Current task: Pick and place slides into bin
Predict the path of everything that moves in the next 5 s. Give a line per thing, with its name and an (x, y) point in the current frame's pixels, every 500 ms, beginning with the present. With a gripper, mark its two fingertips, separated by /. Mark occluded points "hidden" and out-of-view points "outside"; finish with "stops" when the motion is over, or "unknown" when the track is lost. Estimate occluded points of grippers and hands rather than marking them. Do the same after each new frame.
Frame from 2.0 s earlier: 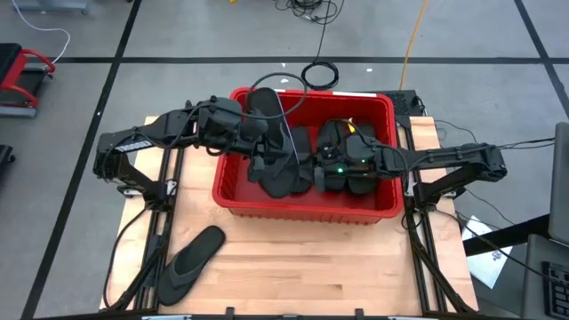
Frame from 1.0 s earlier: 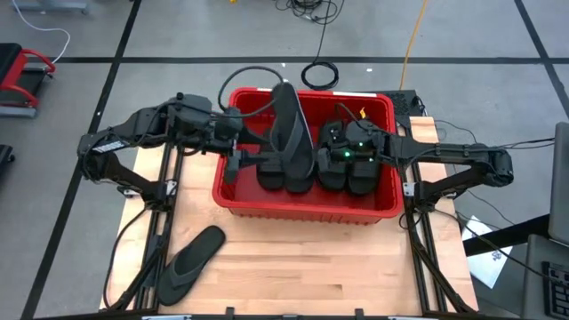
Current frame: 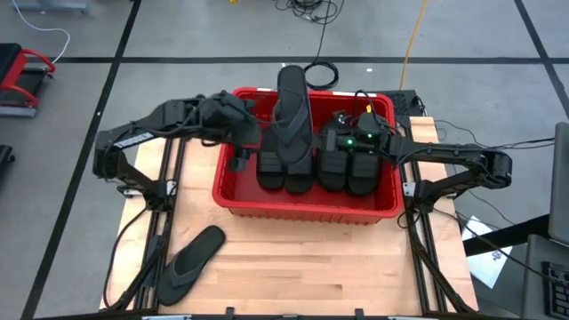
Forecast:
black flip-flop: (293, 116) (291, 122) (291, 122) (290, 123) (288, 127) (281, 139) (275, 145) (285, 147) (294, 151) (296, 153) (299, 156)
left gripper: (271, 148)/(271, 126) (281, 151)/(286, 134) (283, 147)/(286, 135) (284, 145)/(285, 138) (283, 146)/(285, 141) (278, 151)/(281, 146) (275, 153)/(279, 148) (284, 154)/(287, 150) (294, 158)/(297, 153) (296, 159)/(300, 154) (291, 162)/(296, 151)
right gripper: (306, 141)/(306, 137) (305, 144)/(305, 140) (305, 145)/(305, 140) (305, 148)/(305, 141) (305, 149)/(306, 137) (306, 148)/(309, 132) (309, 153)/(312, 136) (311, 165)/(314, 148) (308, 167)/(311, 151) stops

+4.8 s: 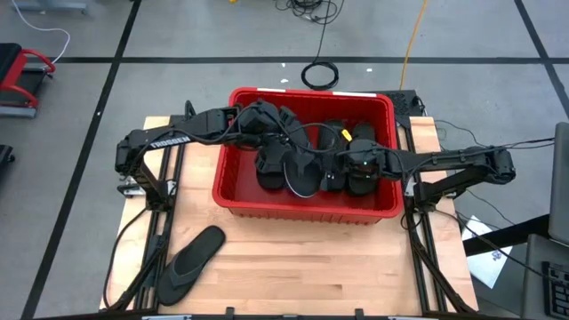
black flip-flop: (297, 154) (303, 160) (300, 159) (299, 160) (301, 162) stops
left gripper: (298, 160)/(301, 155) (280, 165)/(287, 146) (277, 163)/(284, 146) (275, 163)/(282, 147) (275, 164)/(282, 148) (275, 164)/(282, 148) (275, 164)/(282, 148) (274, 162)/(282, 146) (274, 161)/(282, 144) (275, 157)/(282, 140) (264, 137)/(270, 122)
right gripper: (309, 165)/(310, 153) (310, 161)/(311, 156) (307, 159)/(307, 153) (303, 158)/(303, 153) (304, 160)/(304, 155) (305, 160)/(305, 155) (305, 162)/(304, 156) (298, 166)/(296, 160) (298, 169)/(292, 159) (305, 160)/(300, 146) (316, 157)/(316, 148)

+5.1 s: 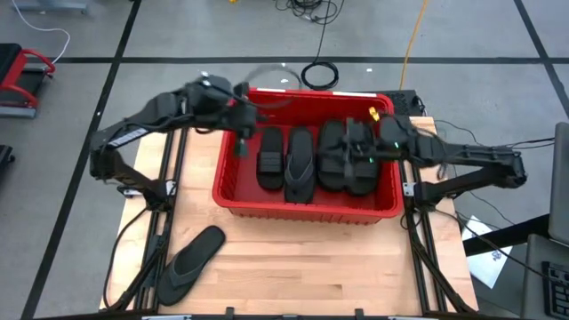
black flip-flop: (189, 266) (189, 266) (189, 266) (189, 266) (189, 266) (189, 266) (189, 266) (189, 266) (189, 266) (190, 268) (201, 273)
left gripper: (261, 132)/(268, 118) (242, 155)/(246, 149) (242, 174)/(245, 170) (223, 183)/(226, 179) (195, 206)/(199, 202) (186, 224)/(192, 221) (184, 257)/(195, 250) (184, 271)/(201, 261) (191, 271)/(207, 260) (197, 272)/(204, 267) (203, 277)/(208, 272)
right gripper: (319, 156)/(319, 149) (330, 186)/(330, 182) (335, 191)/(335, 188) (335, 191)/(335, 188) (334, 192)/(334, 188) (334, 193)/(334, 190) stops

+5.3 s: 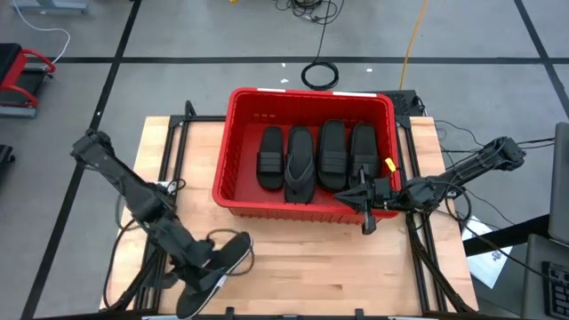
black flip-flop: (213, 276) (236, 197) (259, 135) (275, 143) (270, 148) (270, 152) (270, 157) stops
left gripper: (208, 284)/(213, 278) (232, 211)/(237, 207) (255, 154)/(260, 149) (272, 154)/(276, 150) (267, 156)/(271, 154) (267, 160)/(272, 157) (267, 163)/(275, 159) (266, 164)/(279, 158) (266, 158)/(279, 151) (251, 172)/(260, 166) (241, 184)/(247, 179)
right gripper: (333, 197)/(333, 194) (338, 191)/(338, 188) (342, 186)/(342, 182) (342, 183)/(342, 180) (342, 183)/(342, 180) (342, 183)/(342, 180) (342, 183)/(342, 180) (342, 183)/(342, 180) (342, 183)/(342, 180) (352, 206)/(351, 202) (363, 228)/(361, 225)

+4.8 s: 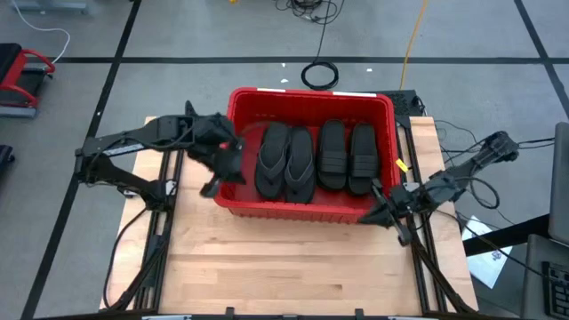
left gripper: (240, 185)/(246, 180) (241, 183)/(247, 178) (243, 181)/(248, 177) (244, 188)/(249, 183) (244, 166)/(248, 162) (244, 163)/(246, 158) (244, 161)/(246, 156) (243, 161)/(245, 156) (238, 155)/(239, 151) (188, 137)/(188, 132) (189, 138)/(189, 134)
right gripper: (359, 223)/(357, 220) (369, 236)/(367, 232) (380, 248)/(377, 244) (377, 200)/(376, 196) (395, 161)/(396, 157) (397, 177)/(396, 172) (391, 164)/(391, 158) (388, 161)/(388, 156) (370, 160)/(370, 156) stops

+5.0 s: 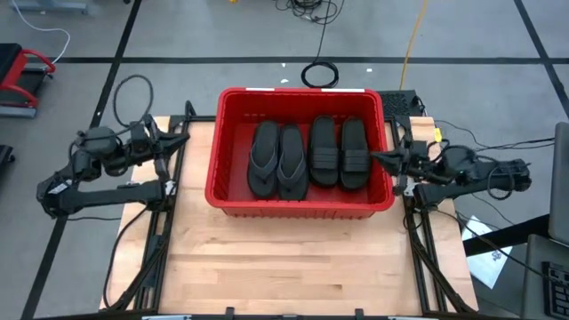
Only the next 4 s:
left gripper: (189, 138)/(189, 134) (199, 147)/(199, 143) (204, 158)/(204, 154) (206, 164)/(206, 160) (208, 169)/(208, 165) (209, 176)/(209, 173) (210, 182)/(210, 178) stops
right gripper: (371, 156)/(371, 153) (365, 159)/(365, 156) (361, 167)/(361, 163) (360, 170)/(360, 167) (359, 172)/(359, 169) stops

